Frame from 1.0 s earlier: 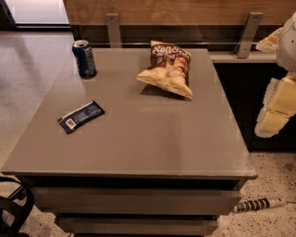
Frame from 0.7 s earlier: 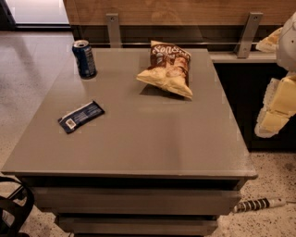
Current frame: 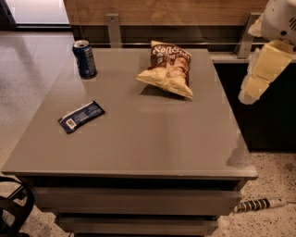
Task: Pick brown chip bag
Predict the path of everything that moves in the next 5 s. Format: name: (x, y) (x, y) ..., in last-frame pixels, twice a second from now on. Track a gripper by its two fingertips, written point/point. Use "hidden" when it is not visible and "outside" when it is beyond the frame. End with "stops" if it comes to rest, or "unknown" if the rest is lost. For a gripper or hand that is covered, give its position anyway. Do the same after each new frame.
robot gripper: (246, 99)/(251, 31) (221, 73)/(244, 21) (200, 59)/(238, 24) (190, 58)/(231, 27) (162, 55)/(210, 35) (151, 63)/(199, 45) (145, 72)/(193, 55) (137, 78)/(186, 61) (129, 85)/(179, 66) (134, 84)/(175, 68) (145, 82)/(166, 73)

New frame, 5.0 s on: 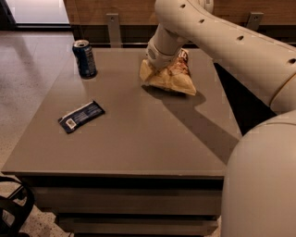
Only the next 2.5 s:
brown chip bag: (169, 70) (170, 70) (170, 70) (170, 70) (173, 67) (182, 44)
robot gripper: (145, 82)/(166, 73) (150, 80)/(161, 74) (152, 79)/(160, 75) (152, 79)/(160, 75) (158, 72)/(166, 68) (180, 41)/(188, 38)

